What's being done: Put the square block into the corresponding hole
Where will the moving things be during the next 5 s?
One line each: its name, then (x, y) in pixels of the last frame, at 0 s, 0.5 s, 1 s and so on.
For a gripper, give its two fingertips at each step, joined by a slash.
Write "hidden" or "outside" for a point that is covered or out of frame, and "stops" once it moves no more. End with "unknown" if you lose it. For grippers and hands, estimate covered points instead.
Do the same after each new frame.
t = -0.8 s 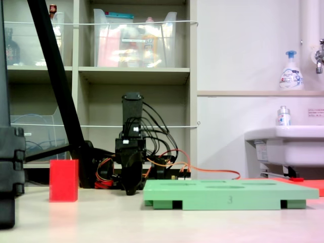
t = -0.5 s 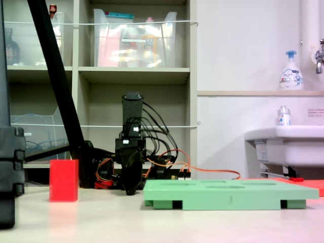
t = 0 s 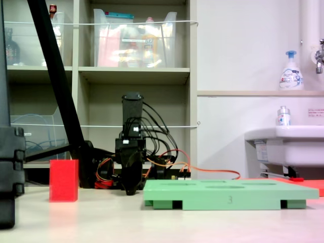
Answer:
red square block: (64, 181) (64, 181) (64, 181) (64, 181) (64, 181) (64, 181) (68, 179) (72, 178) (127, 164) (183, 149) (212, 150)
gripper: (133, 219)/(134, 205) (120, 218)/(124, 206) (116, 186)/(122, 184) (106, 139)/(111, 136) (100, 147)/(100, 155) (94, 159)/(93, 173) (91, 176)/(90, 187) (94, 172)/(93, 181) (121, 142)/(138, 141) (167, 145)/(192, 145) (178, 156)/(201, 158)

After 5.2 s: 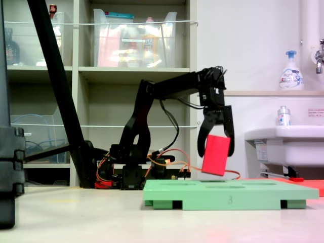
red square block: (216, 155) (221, 159) (221, 159) (220, 164) (218, 169) (216, 174) (215, 175) (213, 177) stops
gripper: (183, 158)/(207, 160) (188, 162)/(211, 164) (188, 162)/(211, 164) (184, 161)/(207, 163) (183, 168)/(206, 171) (184, 174)/(207, 178) (167, 149)/(213, 153) (134, 116)/(170, 98) (119, 146)/(119, 125) (131, 215)/(130, 199) (131, 219)/(131, 205)

